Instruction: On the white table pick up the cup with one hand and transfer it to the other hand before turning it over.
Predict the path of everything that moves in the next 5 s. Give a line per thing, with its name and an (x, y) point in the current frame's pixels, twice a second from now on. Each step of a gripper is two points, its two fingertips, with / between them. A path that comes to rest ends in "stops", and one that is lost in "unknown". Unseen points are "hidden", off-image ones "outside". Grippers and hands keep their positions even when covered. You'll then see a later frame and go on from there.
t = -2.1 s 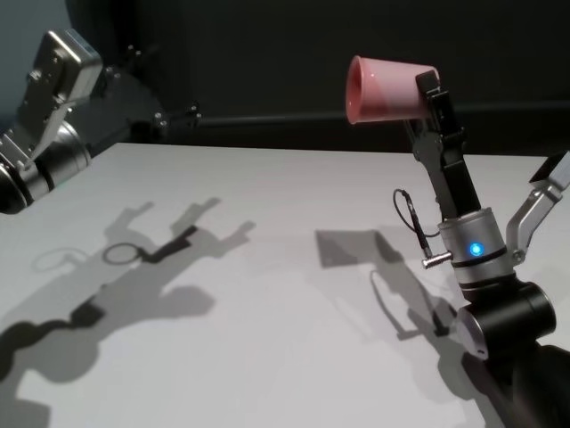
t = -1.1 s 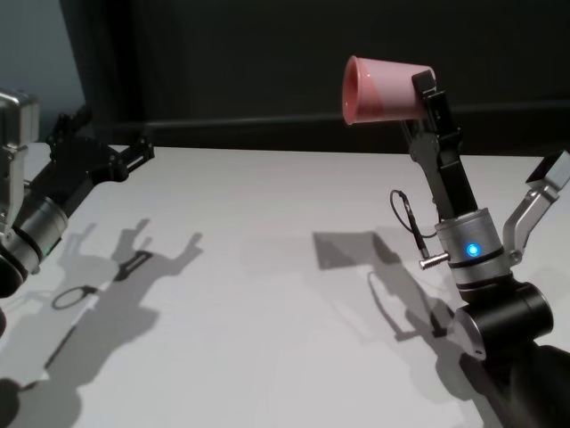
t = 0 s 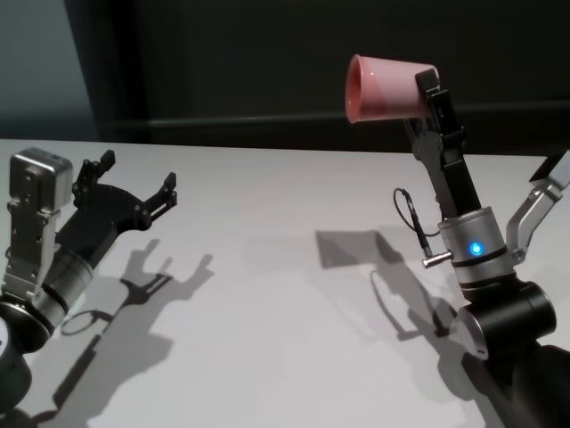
pink plastic cup: (389, 89) (387, 89) (386, 88) (366, 96) (346, 103) (327, 111) (301, 135) (303, 159) (304, 182) (298, 203) (291, 223)
robot's left gripper: (114, 156)/(171, 177) (131, 171)/(186, 191) (146, 176)/(200, 194) stops
robot's right gripper: (423, 73)/(406, 89) (423, 73)/(406, 89) (423, 73)/(406, 89) (423, 73)/(406, 89) (406, 73)/(398, 87) (347, 88)/(357, 93) (304, 116)/(328, 109) (297, 142)/(325, 128) (296, 168)/(324, 152) (285, 192)/(313, 174) (274, 211)/(301, 191)

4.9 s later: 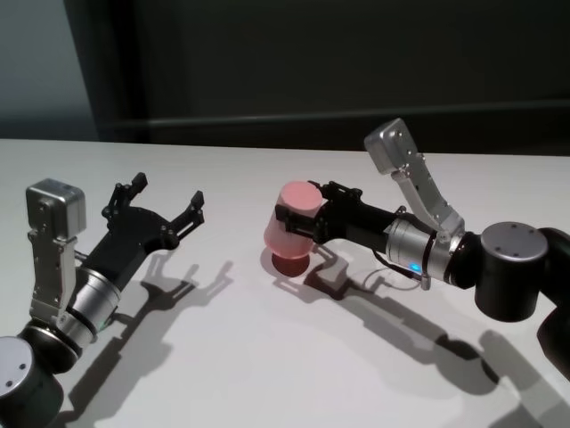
pink plastic cup: (293, 220) (282, 235) (273, 247) stops
robot's right gripper: (276, 208)/(303, 188) (263, 224)/(289, 202) (255, 237)/(281, 213) (253, 240)/(284, 211) (261, 199)/(300, 174) (311, 165)/(356, 148) (366, 168)/(414, 156) (401, 174)/(451, 166) (404, 180)/(453, 173) (385, 182)/(434, 175) (370, 189)/(418, 180)

